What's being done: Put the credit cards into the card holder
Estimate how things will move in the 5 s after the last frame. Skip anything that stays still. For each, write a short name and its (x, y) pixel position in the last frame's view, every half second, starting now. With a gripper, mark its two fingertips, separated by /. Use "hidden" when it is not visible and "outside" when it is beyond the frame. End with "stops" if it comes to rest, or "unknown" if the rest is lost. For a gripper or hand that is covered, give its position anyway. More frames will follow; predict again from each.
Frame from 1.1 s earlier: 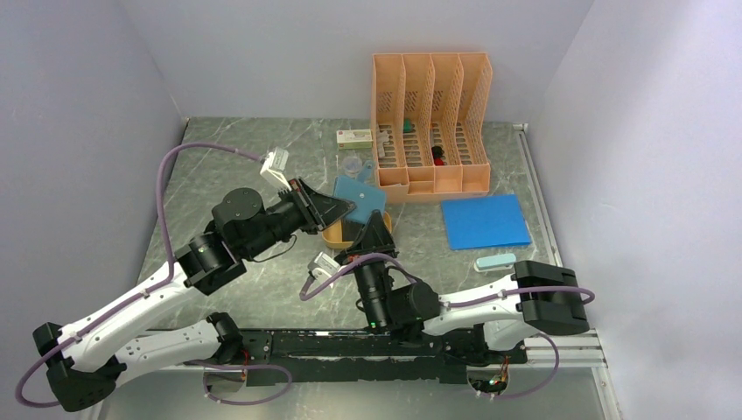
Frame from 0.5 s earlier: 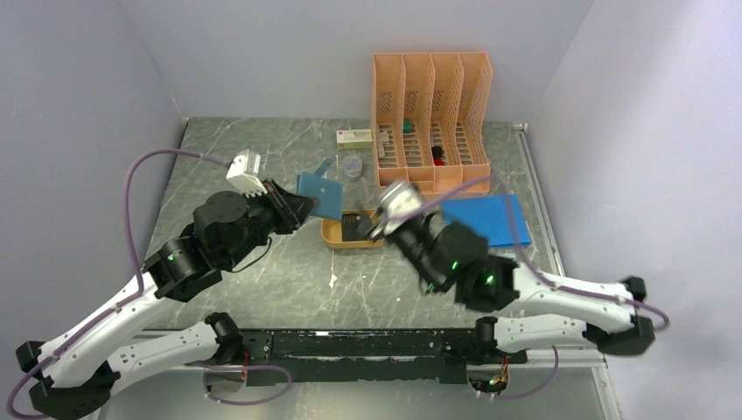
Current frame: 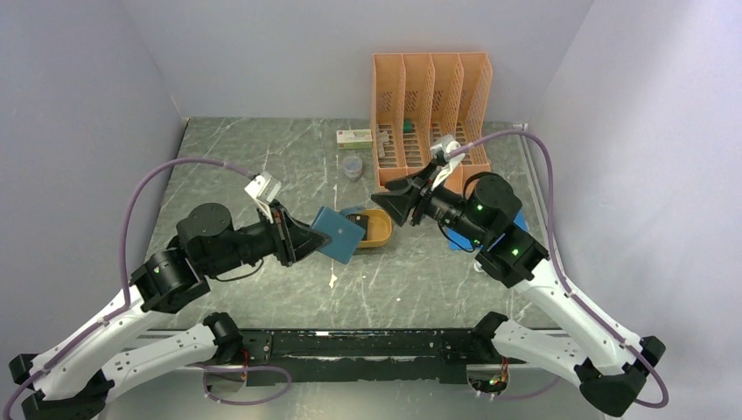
blue card holder: (337, 234) (341, 242) (341, 243) (341, 243) (341, 244) (341, 244) (346, 241) (353, 237) stops
robot's left gripper: (327, 234)/(328, 235) (330, 242)/(331, 243) (330, 242)/(331, 244) (330, 242)/(331, 244) (330, 242)/(331, 244) (330, 243)/(331, 245) (334, 235)/(335, 236) (344, 234)/(345, 235) stops
robot's right gripper: (373, 194)/(384, 183) (370, 213)/(374, 205) (367, 219)/(372, 207) (365, 223)/(370, 211) (366, 221)/(368, 217) (367, 218)/(368, 218) (369, 215)/(369, 215) (362, 224)/(362, 224) (356, 229)/(356, 229) stops

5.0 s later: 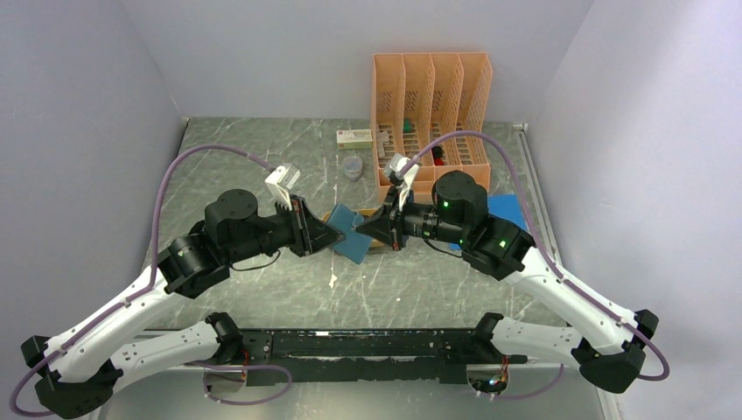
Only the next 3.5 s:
blue card holder: (349, 234) (349, 234) (348, 234) (346, 233) (345, 233) (344, 263) (338, 291) (335, 292)
robot's left gripper: (341, 233)/(343, 234) (341, 233)/(343, 234) (342, 234)/(344, 235) (342, 234)/(343, 234) (340, 234)/(342, 234) (338, 254)/(340, 255) (331, 289)/(333, 289) (300, 279)/(329, 277)
robot's right gripper: (357, 227)/(357, 227) (356, 228)/(356, 228) (354, 228)/(354, 228) (352, 227)/(352, 227) (350, 230)/(351, 229) (369, 238)/(388, 215) (371, 247)/(392, 232) (380, 232)/(408, 226)

